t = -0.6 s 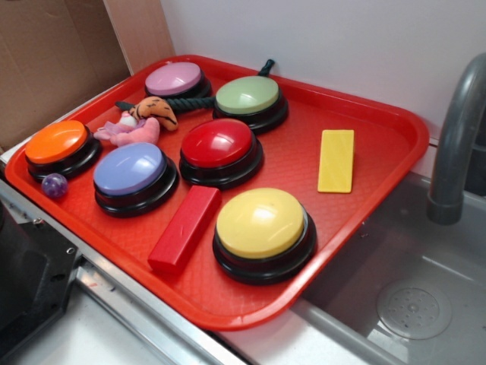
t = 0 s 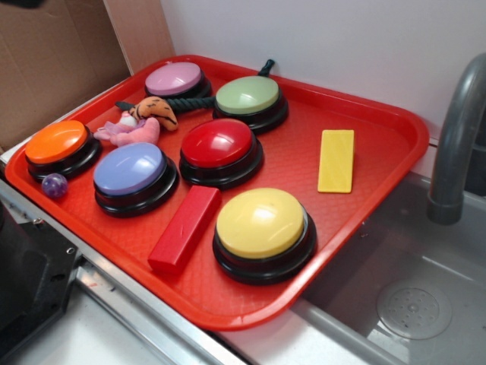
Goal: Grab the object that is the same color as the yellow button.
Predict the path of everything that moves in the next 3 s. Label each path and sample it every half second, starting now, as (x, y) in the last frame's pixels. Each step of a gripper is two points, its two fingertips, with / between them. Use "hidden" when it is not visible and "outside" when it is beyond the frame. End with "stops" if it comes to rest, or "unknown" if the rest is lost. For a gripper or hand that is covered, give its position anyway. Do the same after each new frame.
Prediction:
yellow wedge block: (336, 160) (336, 160) (336, 160) (336, 160) (336, 160) (336, 161) (303, 129)
robot's right gripper: outside/(49, 6) (145, 49)/(203, 52) (247, 108)/(313, 107) (291, 137)/(357, 131) (314, 154)/(377, 149) (322, 153)/(369, 152) (306, 131)/(350, 135)

